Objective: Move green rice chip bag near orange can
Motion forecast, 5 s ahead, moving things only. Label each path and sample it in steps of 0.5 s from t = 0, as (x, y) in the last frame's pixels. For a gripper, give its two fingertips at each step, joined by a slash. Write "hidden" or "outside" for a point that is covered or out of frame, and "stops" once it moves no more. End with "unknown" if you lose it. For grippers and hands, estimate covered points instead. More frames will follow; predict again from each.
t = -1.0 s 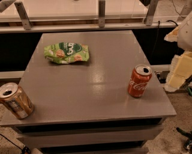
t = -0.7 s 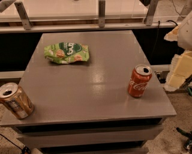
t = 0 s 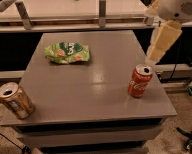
robot gripper with yellow fingers: (150, 63)/(146, 14) (128, 52)/(125, 5) (129, 53)/(127, 7) (116, 56)/(112, 12) (104, 58)/(97, 17) (91, 62)/(86, 21) (79, 66)/(75, 25) (76, 66)/(73, 26) (74, 67)/(72, 31) (71, 67)/(72, 34) (74, 66)/(75, 38)

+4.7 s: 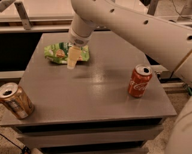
green rice chip bag: (67, 53) (67, 53) (67, 53) (66, 52) (64, 51) (59, 54) (51, 58) (43, 63) (38, 67) (38, 70) (40, 76)
robot gripper with yellow fingers: (71, 67)/(71, 35) (75, 66)/(77, 40) (77, 63)/(79, 43) (77, 59)/(78, 46) (76, 55)/(78, 49) (73, 56)/(74, 50) (66, 59)/(67, 52) (59, 62)/(60, 56) (55, 65)/(56, 59) (55, 67)/(56, 61) (55, 72)/(56, 65)

